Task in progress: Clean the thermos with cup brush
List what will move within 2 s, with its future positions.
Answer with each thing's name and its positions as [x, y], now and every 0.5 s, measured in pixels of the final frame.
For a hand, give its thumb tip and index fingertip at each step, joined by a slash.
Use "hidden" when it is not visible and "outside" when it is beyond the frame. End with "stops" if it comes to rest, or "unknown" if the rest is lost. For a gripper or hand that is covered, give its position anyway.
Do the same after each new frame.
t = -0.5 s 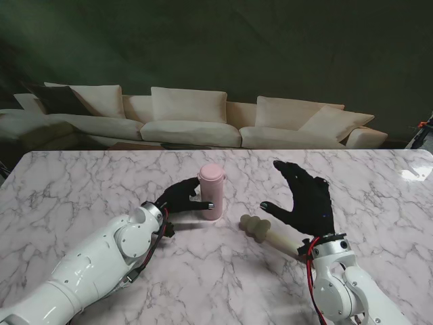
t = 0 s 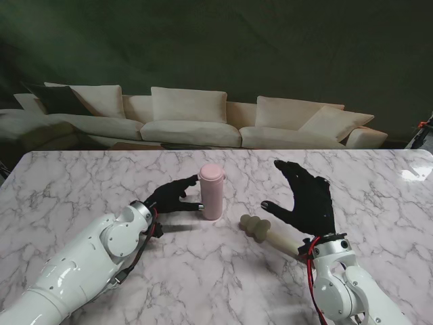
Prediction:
left robot hand: [202, 207]/[200, 176] [183, 194]/[183, 167] [174, 169]/[175, 144] [182, 174]/[183, 153] [183, 184]/[183, 166]
right robot hand: [262, 204]/[275, 162] [265, 195]/[275, 160] [263, 178]/[264, 155] [248, 177]/[246, 158] [242, 186]/[240, 170]

